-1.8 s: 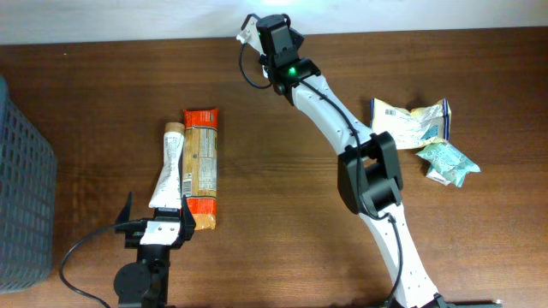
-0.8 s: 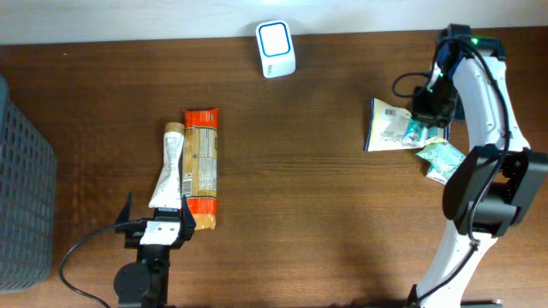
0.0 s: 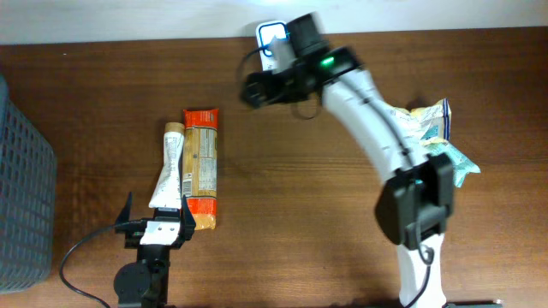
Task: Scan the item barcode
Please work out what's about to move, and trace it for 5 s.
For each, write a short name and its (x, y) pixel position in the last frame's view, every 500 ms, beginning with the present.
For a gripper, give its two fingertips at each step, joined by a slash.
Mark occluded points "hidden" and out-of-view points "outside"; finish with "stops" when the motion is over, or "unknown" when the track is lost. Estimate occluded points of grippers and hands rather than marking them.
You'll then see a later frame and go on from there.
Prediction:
orange spaghetti packet: (200, 169) (217, 170) (234, 172) (257, 175) (267, 175) (254, 177) (272, 171) (319, 109) (307, 68) (285, 14) (254, 21)
robot's right gripper: (233, 99)/(266, 93) (202, 149)/(223, 146) (202, 154)/(202, 154) (264, 156)/(266, 156) (269, 163)/(298, 163) (254, 166)/(260, 167) (267, 166)/(268, 166) (322, 96)/(322, 96) (319, 59)/(319, 59) (272, 10)/(273, 9) (254, 23)/(254, 23)

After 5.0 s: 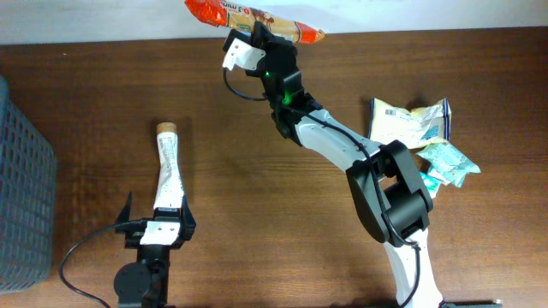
orange spaghetti packet: (254, 21) (276, 34) (298, 47) (336, 81) (375, 115) (414, 149) stops
white tube with tan cap: (169, 168) (169, 168) (169, 168) (169, 168) (169, 168) (169, 168) (171, 168) (192, 165) (258, 154) (295, 154) (295, 154)
robot's right gripper: (254, 23)/(254, 23) (265, 28)/(265, 28) (310, 48)/(311, 48) (426, 118)/(426, 119) (386, 109)/(411, 116) (182, 135)/(205, 124) (163, 162)/(180, 151) (186, 159)/(186, 159) (262, 150)/(263, 150) (288, 150)/(300, 146) (300, 170)/(317, 164)

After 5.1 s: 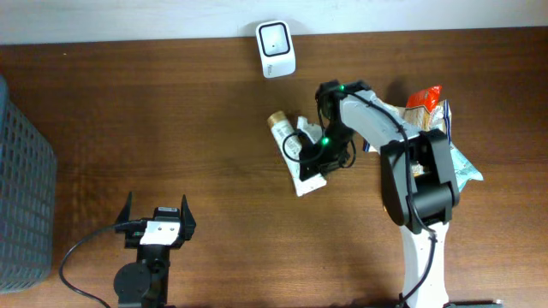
white tube with tan cap: (295, 154) (306, 130) (306, 130) (307, 122) (307, 123) (308, 124) (306, 127) (302, 104) (298, 81) (295, 66) (292, 52)
robot's right gripper: (301, 177)/(314, 173) (304, 151)/(311, 150) (305, 137)/(316, 139) (298, 130)/(311, 127) (316, 126)/(337, 128) (298, 120)/(317, 135) (299, 125)/(300, 126) (294, 122)/(294, 122) (303, 40)/(303, 40) (302, 29)/(303, 28) (295, 38)/(296, 38)

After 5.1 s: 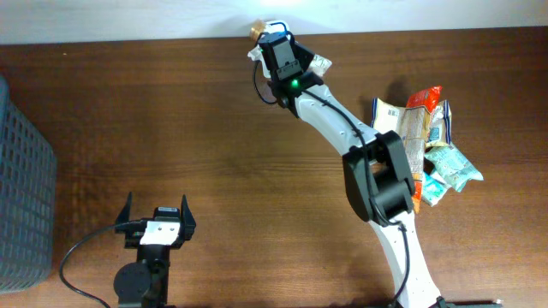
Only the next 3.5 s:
white tube with tan cap: (291, 50) (366, 115) (371, 167) stops
robot's right gripper: (297, 50)/(297, 50) (359, 115)/(360, 115) (355, 169)/(387, 169) (382, 141)/(433, 139) (408, 149)/(464, 144) (397, 176)/(444, 176) (389, 183)/(434, 184) (389, 183)/(433, 184)

